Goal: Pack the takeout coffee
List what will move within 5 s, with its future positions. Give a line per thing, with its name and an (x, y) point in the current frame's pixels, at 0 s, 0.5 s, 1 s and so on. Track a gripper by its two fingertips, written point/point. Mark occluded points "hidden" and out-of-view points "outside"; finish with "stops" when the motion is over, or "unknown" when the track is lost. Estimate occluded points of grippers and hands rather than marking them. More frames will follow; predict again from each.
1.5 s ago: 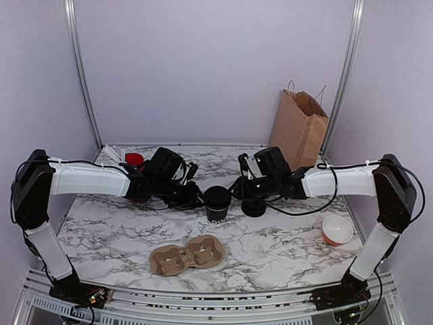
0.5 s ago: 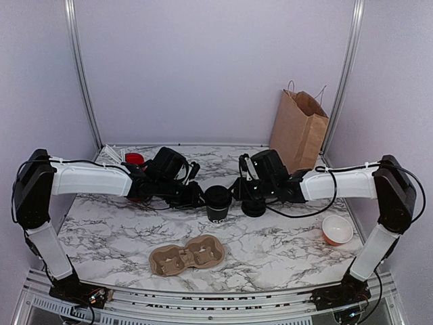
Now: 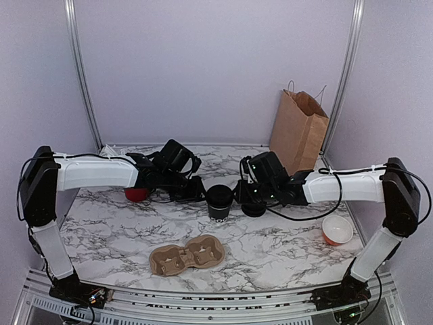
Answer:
robot's left gripper: (201, 199)/(206, 199) (199, 195)/(205, 194) (198, 194)/(204, 193) (198, 187)/(206, 186) (198, 195)/(208, 194) (200, 195)/(210, 193) (203, 192)/(211, 191) (204, 190)/(210, 189) stops
robot's right gripper: (231, 196)/(236, 196) (229, 199)/(235, 200) (230, 199)/(236, 200) (237, 189)/(242, 190) (233, 192)/(238, 192) (231, 191)/(235, 192) (229, 189)/(233, 190) (229, 190)/(230, 190) (228, 193)/(228, 193) stops

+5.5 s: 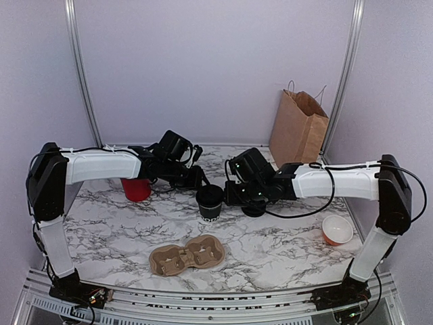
robot's left gripper: (202, 187)/(209, 186) (204, 182)/(213, 182) (195, 182)/(206, 181) (193, 191)/(204, 190) (194, 195)/(205, 194) (195, 195)/(205, 194) stops
robot's right gripper: (221, 199)/(227, 199) (220, 194)/(225, 194) (228, 182)/(233, 183) (224, 187)/(229, 187) (223, 191)/(227, 191) (223, 191)/(227, 191) (221, 192)/(225, 192) stops

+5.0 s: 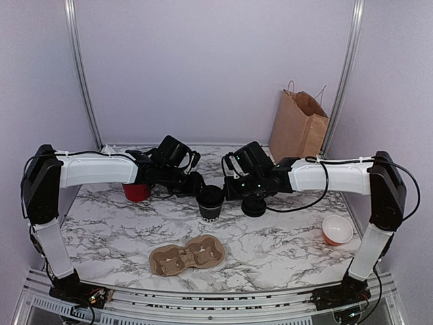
robot's left gripper: (198, 193)/(207, 193) (200, 188)/(211, 188) (195, 185)/(210, 186) (188, 182)/(202, 181) (192, 196)/(202, 195) (195, 196)/(203, 195) (195, 190)/(202, 189) (195, 182)/(204, 181) (190, 191)/(204, 191) (191, 193)/(203, 193) (194, 194)/(203, 194)
robot's right gripper: (222, 194)/(223, 194) (222, 197)/(225, 197) (217, 189)/(222, 188) (224, 182)/(230, 182) (216, 182)/(221, 181) (214, 183)/(219, 183) (212, 187)/(215, 187) (217, 184)/(224, 184) (224, 188)/(229, 188) (222, 194)/(226, 194) (222, 197)/(226, 197)

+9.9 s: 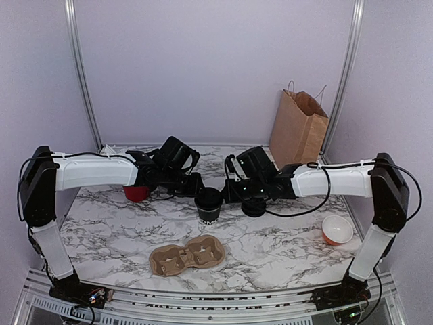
robot's left gripper: (198, 193)/(205, 193) (198, 193)/(205, 193) (198, 192)/(205, 192) (199, 192)/(206, 193) (198, 193)/(206, 194) (198, 189)/(209, 190) (194, 191)/(199, 191) (195, 198)/(198, 198) stops
robot's right gripper: (221, 198)/(222, 198) (220, 197)/(221, 197) (221, 196)/(224, 196) (224, 195)/(228, 194) (227, 189)/(232, 189) (220, 189)/(226, 188) (211, 191)/(215, 191) (211, 195)/(215, 195) (215, 195)/(220, 194) (217, 195)/(223, 194) (220, 190)/(226, 189)

